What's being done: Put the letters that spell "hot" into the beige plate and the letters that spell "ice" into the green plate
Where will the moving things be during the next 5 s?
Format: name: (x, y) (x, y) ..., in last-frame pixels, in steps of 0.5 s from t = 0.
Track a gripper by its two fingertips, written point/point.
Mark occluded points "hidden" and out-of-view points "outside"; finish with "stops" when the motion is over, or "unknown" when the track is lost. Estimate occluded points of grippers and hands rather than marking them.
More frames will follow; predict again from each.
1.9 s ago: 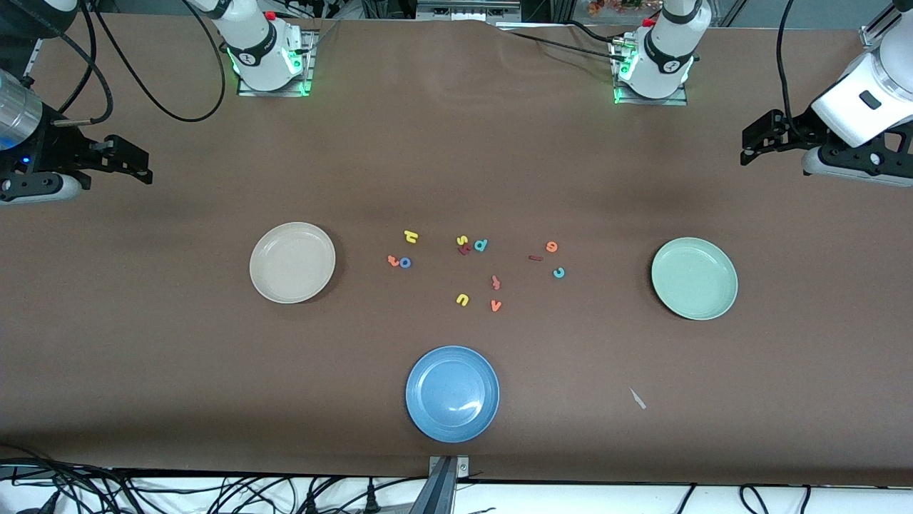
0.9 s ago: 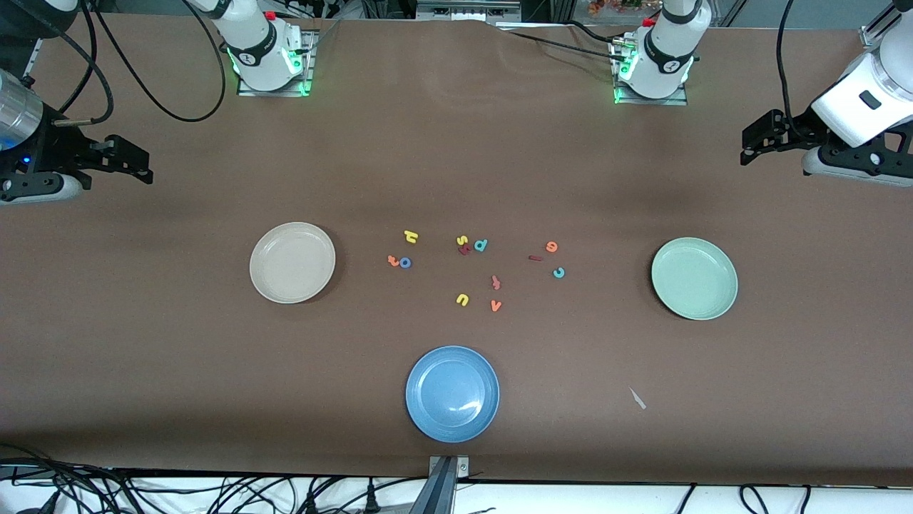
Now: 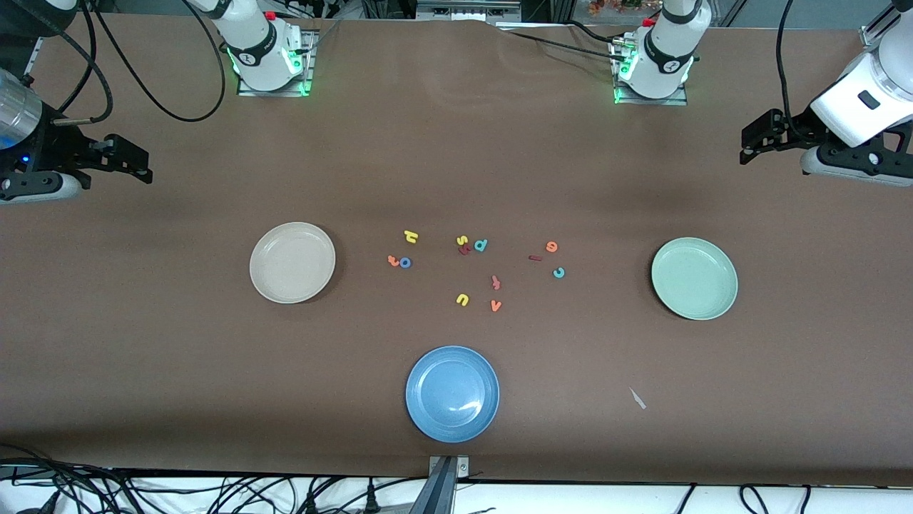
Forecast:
robot's left gripper: (744, 159)/(801, 168) (722, 168)/(776, 179) (691, 210)/(740, 221) (608, 257)/(649, 269) (564, 271)/(603, 278) (548, 269)/(578, 273) (553, 272)/(571, 274) stops
robot's right gripper: (93, 184)/(149, 179) (93, 182)/(149, 177) (92, 181)/(148, 176) (94, 182)/(150, 176) (100, 186)/(155, 181) (104, 192)/(158, 188) (133, 193)/(185, 193) (221, 209)/(267, 216) (313, 221)/(353, 233) (362, 233)/(396, 249) (394, 235)/(425, 251)

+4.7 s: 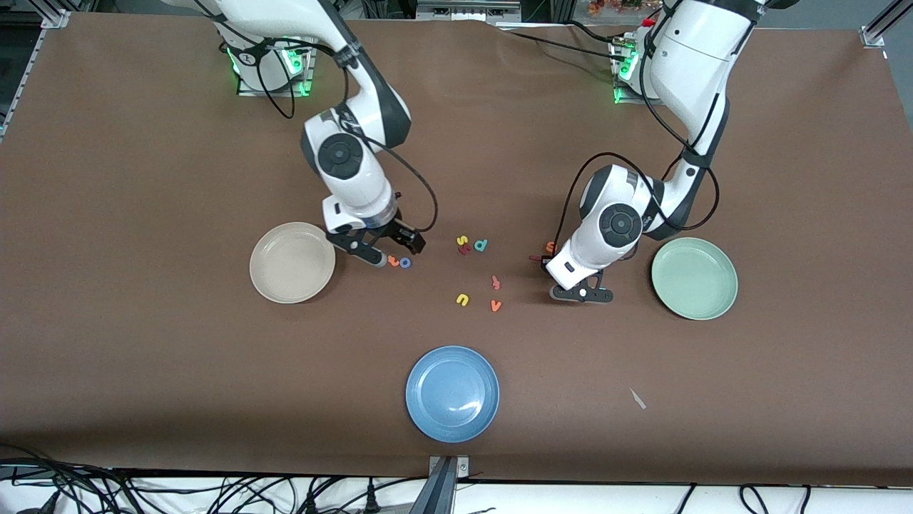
robot's left gripper: (553, 273)/(565, 274) (561, 275)/(571, 276) (626, 278)/(636, 279) (689, 277)/(699, 280) (658, 272)/(691, 280) (579, 260)/(617, 256) (551, 256)/(585, 248) (539, 247)/(568, 240) (546, 248)/(558, 245) (547, 250)/(557, 247) (601, 258)/(612, 257)
robot's right gripper: (379, 235)/(412, 251) (393, 235)/(424, 251) (391, 232)/(421, 248) (395, 225)/(425, 240) (393, 223)/(422, 238) (394, 225)/(421, 239) (398, 226)/(421, 237) (398, 226)/(420, 238) (400, 229)/(421, 240) stops

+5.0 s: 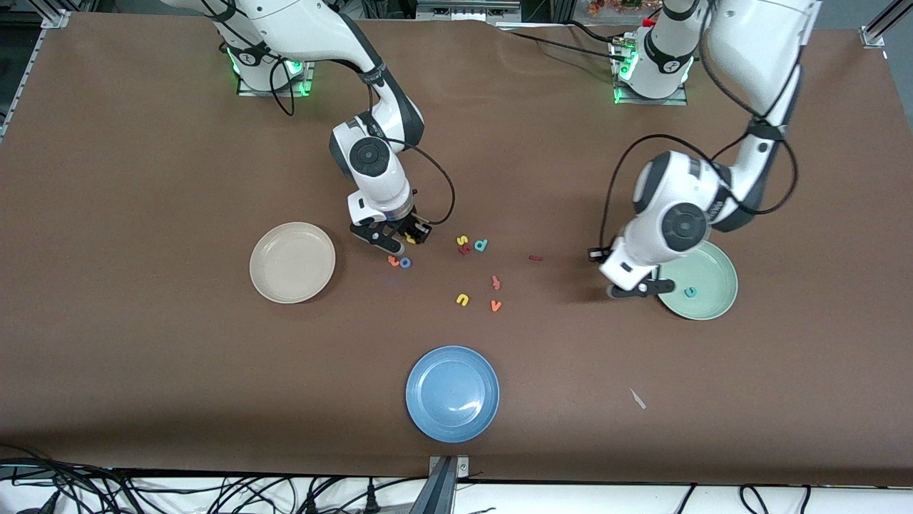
yellow letter h: (411, 237) (411, 237) (411, 237) (402, 239) (366, 249) (308, 258) (294, 261) stops
robot's left gripper: (600, 258)/(612, 257) (676, 268)/(688, 269) (674, 266)/(700, 270) (617, 263)/(655, 262) (559, 254)/(594, 240) (515, 261)/(539, 236) (524, 268)/(545, 241) (526, 269)/(549, 244) (525, 265)/(537, 251) (530, 261)/(532, 259) (551, 270)/(553, 268)
robot's right gripper: (403, 235)/(417, 242) (404, 236)/(417, 242) (405, 235)/(418, 241) (401, 234)/(414, 240) (358, 245)/(371, 250) (295, 255)/(310, 257) (282, 257)/(297, 260) (272, 251)/(308, 257) (311, 246)/(347, 253) (350, 247)/(387, 241) (357, 255)/(390, 240)

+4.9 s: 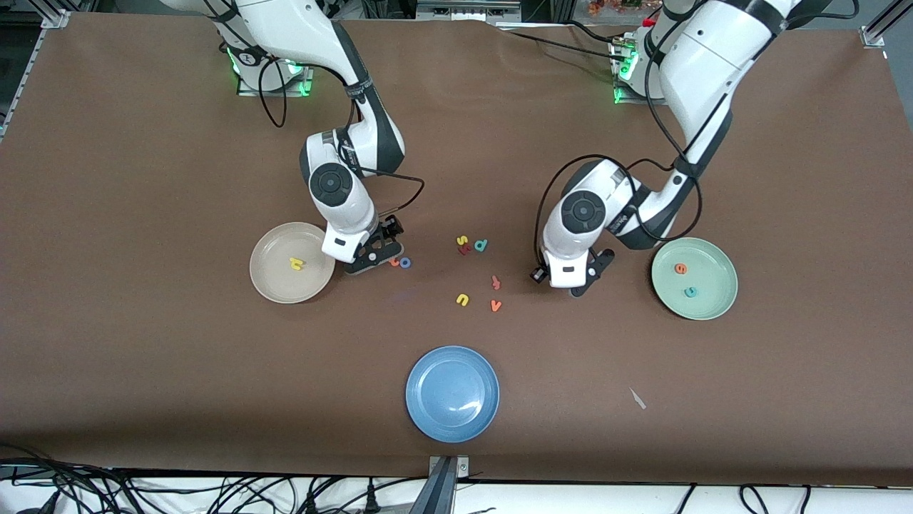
robot's left gripper: (545, 268)/(546, 266) (606, 271)/(608, 270) (677, 278)/(681, 277) (670, 280)/(693, 273) (674, 278)/(716, 267) (705, 240)/(756, 235) (772, 192)/(827, 200) (741, 181)/(796, 190) (742, 170)/(796, 179) stops
robot's right gripper: (357, 254)/(391, 240) (362, 260)/(394, 243) (372, 263)/(401, 247) (379, 266)/(403, 252) (382, 266)/(402, 255) (387, 265)/(399, 258) (390, 264)/(396, 260) (388, 258)/(394, 254) (341, 262)/(348, 258) (294, 265)/(301, 261) (292, 259)/(306, 254)

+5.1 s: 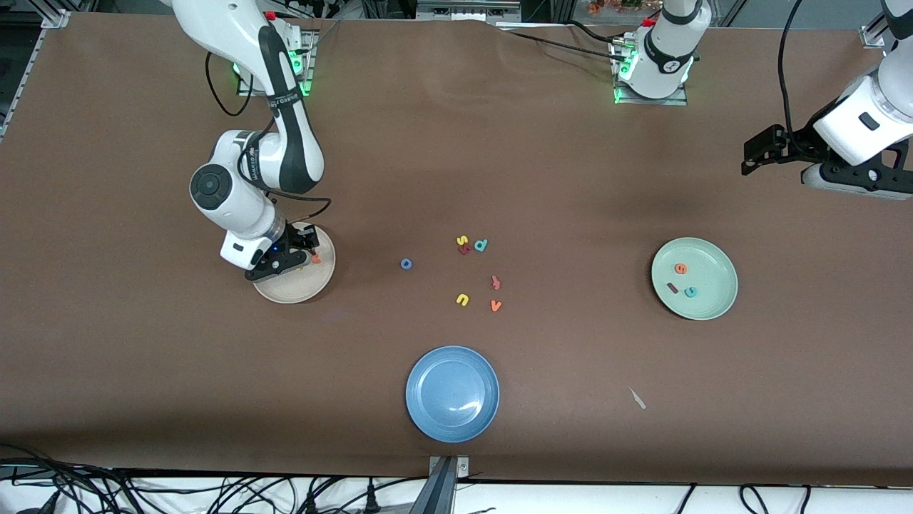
robot's left gripper: (745, 170)/(800, 178) (756, 171)/(811, 178) (757, 166)/(811, 172) (769, 166)/(823, 171) stops
robot's right gripper: (290, 260)/(311, 252) (293, 260)/(331, 256) (336, 259)/(372, 265) (371, 260)/(405, 270) (386, 261)/(418, 272) (389, 262)/(418, 273) (393, 262)/(416, 270) (397, 263)/(414, 270) (400, 265)/(411, 269) (402, 261)/(412, 265) (362, 264)/(373, 266)

